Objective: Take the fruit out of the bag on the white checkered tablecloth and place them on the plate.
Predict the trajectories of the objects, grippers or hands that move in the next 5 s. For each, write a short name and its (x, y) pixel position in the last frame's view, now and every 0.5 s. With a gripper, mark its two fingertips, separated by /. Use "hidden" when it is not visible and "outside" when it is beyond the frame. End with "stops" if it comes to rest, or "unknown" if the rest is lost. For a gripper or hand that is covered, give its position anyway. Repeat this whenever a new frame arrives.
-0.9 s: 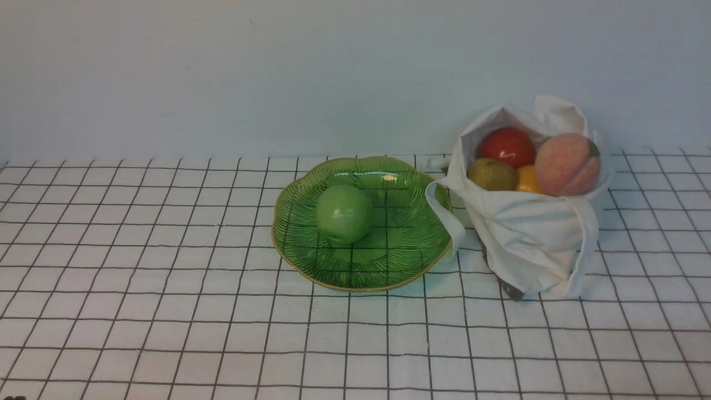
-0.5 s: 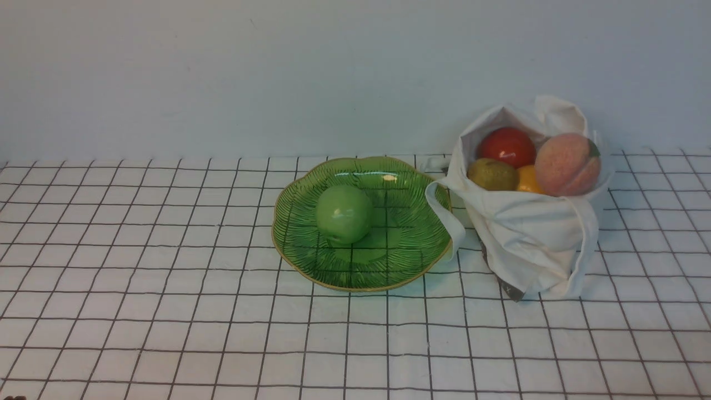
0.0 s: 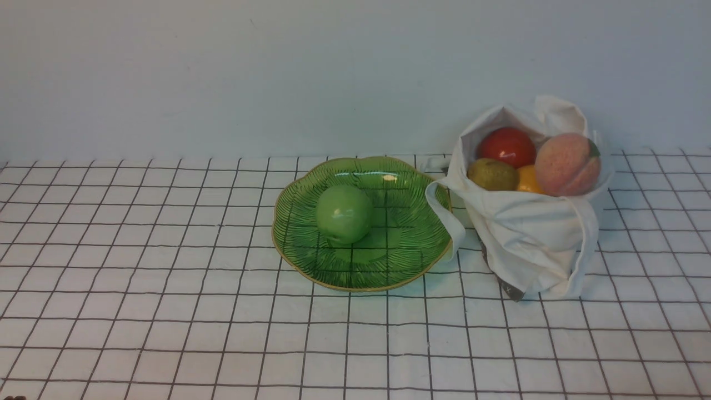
pink peach: (568, 166) (568, 166) (568, 166) (568, 166) (568, 166) (568, 166) (568, 166) (576, 153) (518, 127) (431, 197) (397, 232)
robot's right gripper: outside outside outside outside (605, 160)/(644, 168) (556, 155)/(614, 166) (543, 156)/(595, 167) (553, 154)/(604, 163) (471, 128)/(522, 129) (382, 198)/(433, 189) (383, 178)/(434, 170)

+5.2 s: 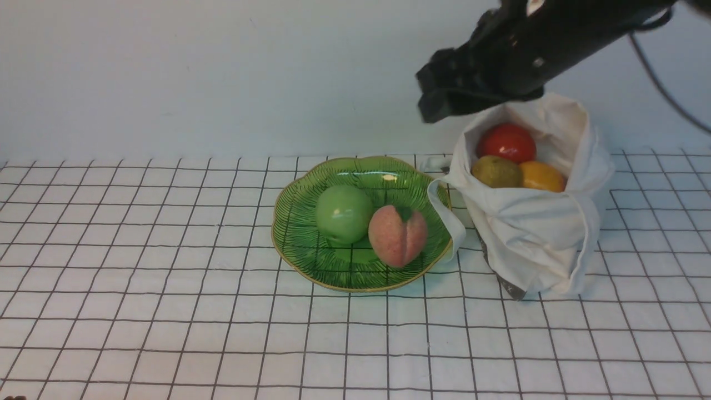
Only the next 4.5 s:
robot's right gripper: (424, 115)/(461, 106) (667, 81)/(667, 81) (666, 231)/(666, 231) (654, 249)/(654, 249) (666, 275)/(666, 275) outside outside stops

